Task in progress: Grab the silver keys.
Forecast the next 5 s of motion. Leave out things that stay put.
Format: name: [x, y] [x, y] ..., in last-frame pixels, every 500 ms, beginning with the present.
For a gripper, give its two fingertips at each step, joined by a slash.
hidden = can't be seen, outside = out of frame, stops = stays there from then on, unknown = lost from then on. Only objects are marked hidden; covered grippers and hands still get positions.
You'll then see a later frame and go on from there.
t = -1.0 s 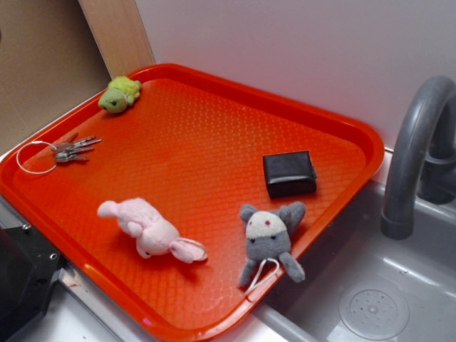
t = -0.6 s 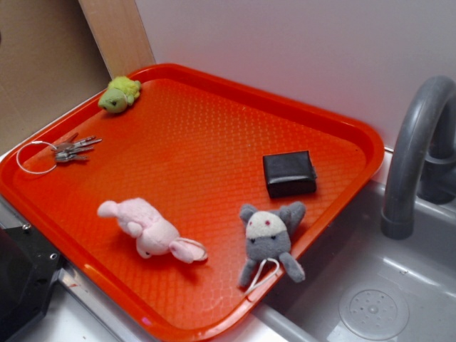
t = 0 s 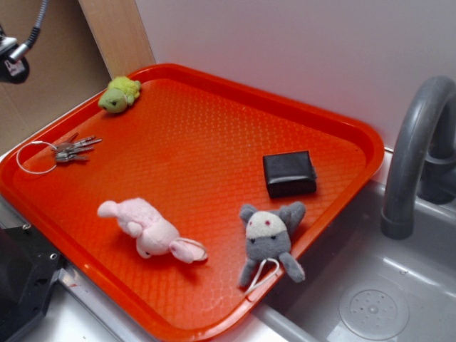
silver keys on a wire ring: [63, 152] [63, 152] [63, 152] [63, 152] [63, 152] [71, 149] [85, 144] [91, 143] [91, 143] [91, 144] [88, 150]
robot's right gripper: outside/[7, 75] outside/[2, 118] outside/[25, 148] [12, 159]/[47, 155] [24, 158]/[42, 157] [31, 159]/[41, 159] [57, 153]/[66, 153] [59, 146]/[71, 147] [55, 131]/[78, 140] [84, 127]/[105, 140] [108, 141]/[123, 157]

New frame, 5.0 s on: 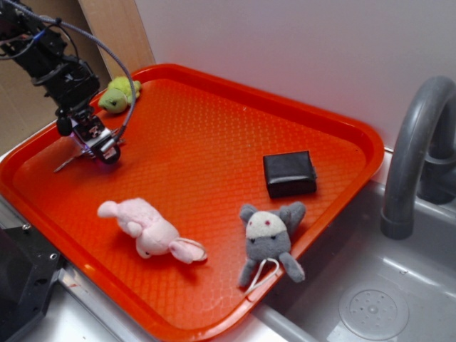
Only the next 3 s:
silver keys on a wire ring: [88, 150] [85, 158] [85, 161] [85, 161] [83, 158] [84, 148] [86, 139]
robot's right gripper: [108, 141]/[123, 157] [99, 152]/[114, 170] [69, 138]/[101, 151] [33, 145]/[78, 142] [71, 176]/[107, 170] [79, 177]/[102, 175] [84, 162]/[99, 162]

